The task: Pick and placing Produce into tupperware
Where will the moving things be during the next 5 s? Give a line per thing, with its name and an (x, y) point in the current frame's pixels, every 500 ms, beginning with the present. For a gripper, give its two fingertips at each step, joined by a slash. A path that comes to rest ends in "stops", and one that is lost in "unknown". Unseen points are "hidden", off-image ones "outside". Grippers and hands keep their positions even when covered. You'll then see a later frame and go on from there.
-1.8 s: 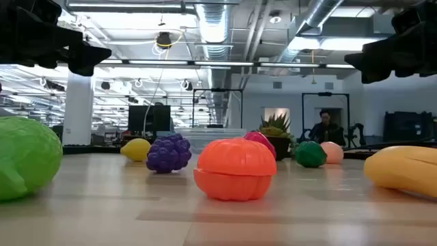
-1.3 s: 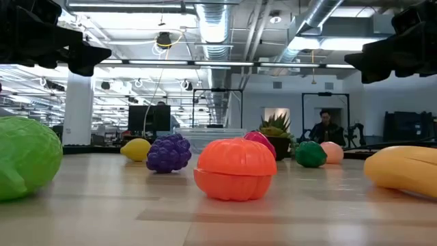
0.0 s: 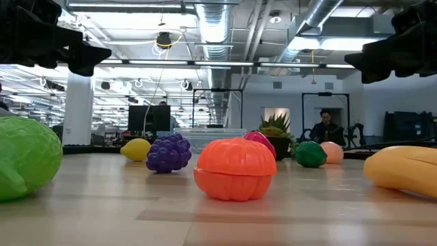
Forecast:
robot's left gripper: (111, 54)/(83, 40) (111, 54)/(83, 40) (116, 44)/(99, 12) (118, 63)/(117, 32) (114, 72)/(118, 47) (116, 77)/(119, 49) (117, 76)/(118, 45) (117, 77)/(118, 48) (117, 76)/(118, 47) (118, 74)/(116, 43) (118, 74)/(113, 42)
robot's right gripper: (364, 48)/(345, 59) (364, 48)/(345, 59) (364, 48)/(345, 59) (364, 41)/(346, 61) (365, 6)/(349, 36) (352, 22)/(342, 50) (349, 14)/(339, 41) (329, 13)/(320, 47) (321, 36)/(325, 51) (336, 90)/(335, 91) (322, 98)/(326, 105)

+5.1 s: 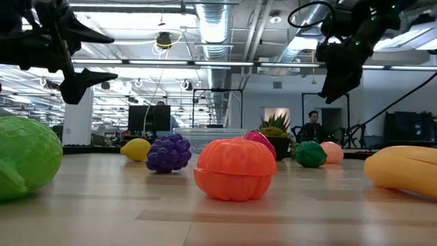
peach-colored toy fruit: (330, 153) (330, 153) (330, 153) (330, 153) (330, 153) (330, 153) (330, 153) (328, 152) (325, 139) (322, 127) (318, 111)
robot's left gripper: (117, 78)/(114, 46) (115, 109)/(112, 86) (110, 119)/(108, 96) stops
robot's right gripper: (322, 96)/(327, 103) (329, 113)/(325, 115) (326, 131)/(320, 134) (328, 138)/(317, 139) (328, 139)/(315, 139) (331, 150)/(317, 151) (339, 160)/(324, 160) (336, 160)/(326, 159) (333, 156)/(324, 157) (324, 137)/(318, 142) (320, 112)/(315, 121)

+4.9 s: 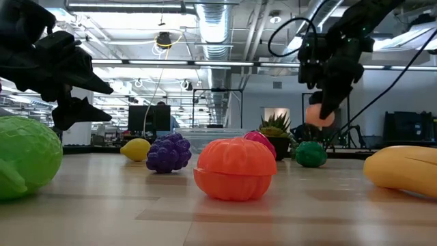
peach-colored toy fruit: (320, 115) (312, 94) (292, 72) (271, 57) (249, 66) (228, 84) (222, 92) (226, 93) (220, 109) (216, 119) (217, 121)
robot's right gripper: (322, 117)/(317, 125) (312, 93)/(307, 105) (288, 63)/(284, 81) (265, 50)/(266, 65) (240, 67)/(248, 78) (215, 82)/(227, 89) (211, 94)/(224, 98) (217, 94)/(230, 99) (208, 110)/(221, 114) (206, 122)/(219, 124) (208, 122)/(220, 125)

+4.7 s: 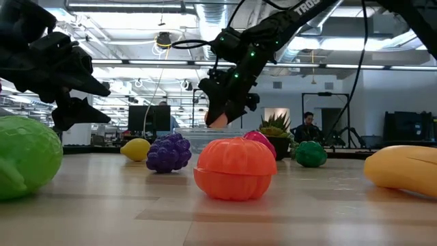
peach-colored toy fruit: (216, 120) (218, 122) (219, 124) (221, 126) (217, 125) (217, 125) (217, 125) (205, 144) (202, 148) stops
robot's right gripper: (208, 123)/(220, 125) (208, 122)/(220, 125) (207, 122)/(220, 125) (213, 131)/(226, 134) (209, 129)/(222, 132) (209, 129)/(222, 132) (209, 128)/(222, 132) (207, 128)/(222, 133) (214, 117)/(227, 123) (227, 97)/(236, 103) (239, 74)/(245, 84)

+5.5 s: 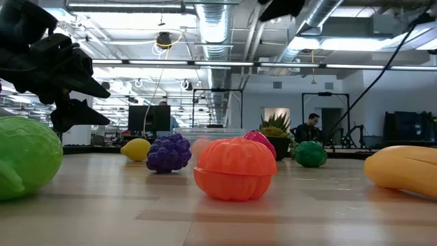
robot's right gripper: (262, 3)/(262, 22) (290, 1)/(290, 22) (298, 47)/(298, 66) (296, 65)/(289, 80) (277, 100)/(270, 109) (266, 117)/(259, 125) (262, 128)/(254, 133) (256, 132)/(251, 135) (253, 131)/(248, 134) (253, 137)/(247, 140) (249, 162)/(245, 163)

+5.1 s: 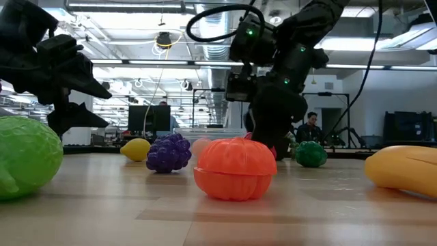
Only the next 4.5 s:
magenta toy fruit: (259, 148) (260, 148) (254, 132) (247, 99) (242, 79) (238, 75) (232, 82) (224, 92) (218, 101) (210, 115)
robot's right gripper: (251, 163)/(246, 163) (254, 162)/(251, 163) (252, 145)/(250, 149) (240, 103)/(241, 112) (231, 79)/(236, 91) (230, 76)/(236, 87) (221, 69)/(230, 80) (210, 92)/(223, 101) (204, 102)/(218, 109) (197, 116)/(212, 122)

